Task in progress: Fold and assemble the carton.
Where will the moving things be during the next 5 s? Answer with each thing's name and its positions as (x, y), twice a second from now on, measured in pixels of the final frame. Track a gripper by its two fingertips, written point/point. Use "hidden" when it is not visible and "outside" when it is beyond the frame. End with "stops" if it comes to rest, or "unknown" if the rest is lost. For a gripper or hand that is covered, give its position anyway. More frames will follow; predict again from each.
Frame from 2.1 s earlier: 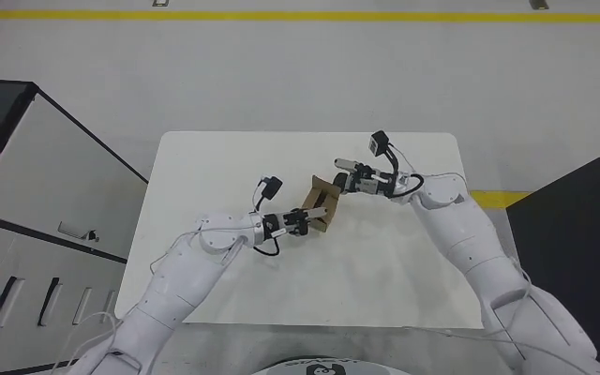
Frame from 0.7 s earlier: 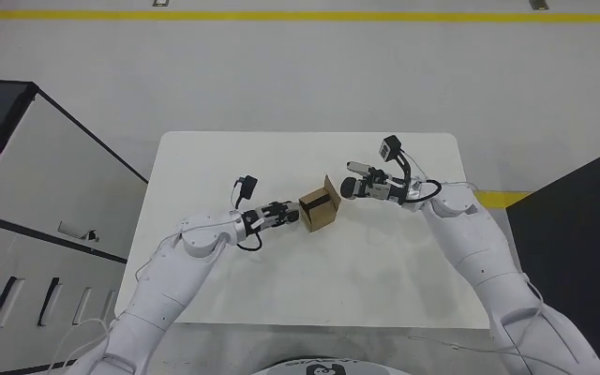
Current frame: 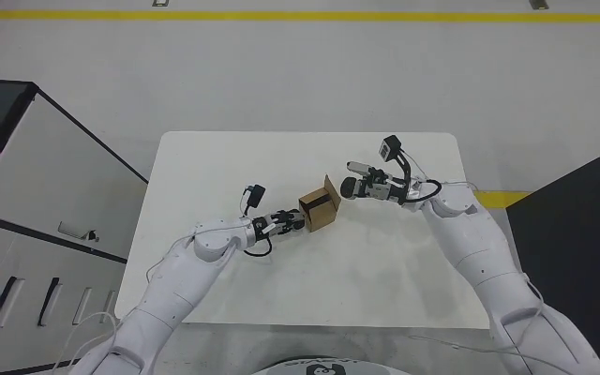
robot's right gripper: (347, 164)/(342, 189) (340, 166)/(342, 185) (324, 175)/(353, 176) (346, 169)/(363, 182) (332, 179)/(344, 181) (324, 186)/(337, 185) (320, 191)/(331, 189) (320, 194)/(326, 192) (318, 198)/(323, 195) (314, 201)/(320, 198) (310, 202)/(315, 198)

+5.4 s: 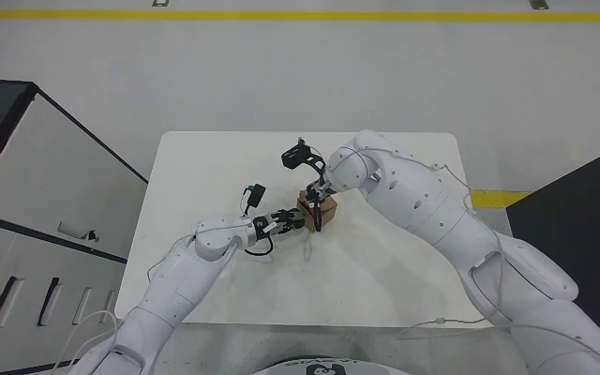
robot's right gripper: (308, 201)/(314, 197) (308, 201)/(313, 197) (306, 203)/(318, 192) (304, 206)/(323, 190) (312, 200)/(319, 193) (314, 199)/(318, 195) (314, 201)/(318, 198) (306, 204)/(321, 192) (310, 189)/(310, 189) (311, 189)/(312, 189) (309, 195)/(310, 195)

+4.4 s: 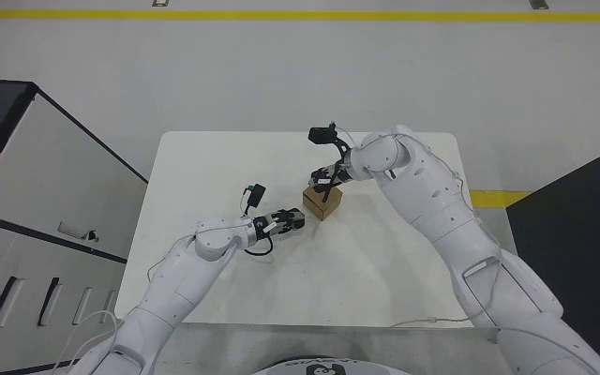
robot's left gripper: (304, 216)/(304, 216) (304, 216)/(304, 216) (304, 216)/(304, 216) (304, 216)/(304, 216) (304, 216)/(304, 216) (304, 216)/(304, 216) (304, 216)/(304, 216) (304, 216)/(304, 216) (304, 216)/(304, 216) (294, 213)/(317, 207) (288, 200)/(320, 212)
robot's right gripper: (311, 186)/(312, 186) (310, 194)/(310, 194) (308, 195)/(309, 195) (309, 195)/(309, 195) (308, 196)/(309, 196) (308, 196)/(308, 195) (294, 187)/(324, 184) (318, 174)/(341, 179) (376, 159)/(370, 174) stops

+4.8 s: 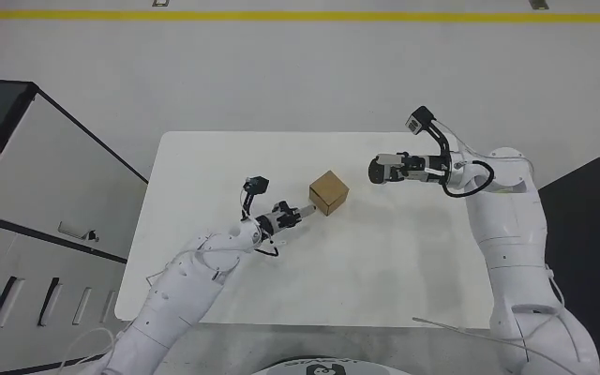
brown cardboard carton: (329, 193) (329, 193) (329, 193) (329, 193) (329, 193) (329, 193) (329, 192) (329, 190) (330, 186) (316, 196) (305, 186)
robot's left gripper: (286, 210)/(315, 208) (293, 194)/(326, 215) (298, 187)/(331, 219) (303, 183)/(335, 219) (300, 182)/(332, 218) (304, 183)/(335, 217) (307, 181)/(339, 215) (311, 180)/(335, 203) (316, 177)/(333, 196) (299, 186)/(313, 211) (295, 187)/(309, 213)

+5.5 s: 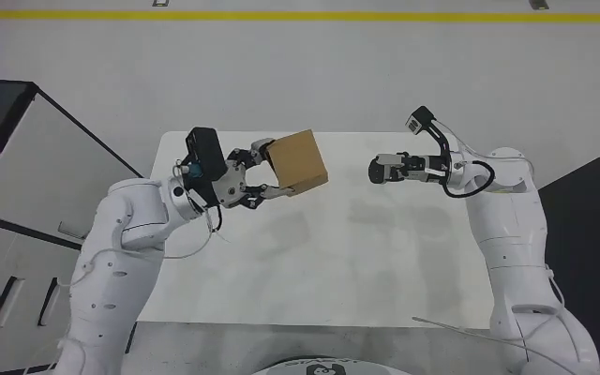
brown cardboard carton: (297, 163) (300, 155) (308, 139) (301, 127) (292, 124) (307, 146) (321, 160) (328, 162) (309, 136) (285, 117) (278, 123)
robot's left gripper: (279, 145)/(294, 185) (282, 134)/(296, 182) (291, 116)/(302, 169) (283, 102)/(295, 160) (272, 97)/(285, 161) (288, 116)/(296, 192) (289, 113)/(296, 190) (332, 154)/(325, 208) (328, 133)/(324, 180) (272, 124)/(278, 154) (266, 134)/(273, 156)

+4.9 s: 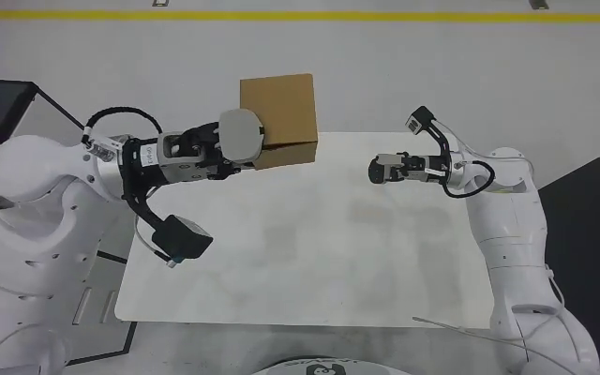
brown cardboard carton: (278, 122) (277, 128) (282, 136) (287, 143) (284, 146) (283, 142) (289, 146) (287, 144) (247, 139) (266, 155) (264, 133)
robot's left gripper: (264, 133)/(272, 157) (263, 154)/(270, 155) (269, 164)/(273, 156) (272, 169)/(274, 156) (272, 180)/(276, 159) (264, 162)/(280, 178) (265, 155)/(287, 194) (253, 134)/(284, 184) (206, 122)/(241, 183) (230, 136)/(256, 196) (240, 132)/(257, 187)

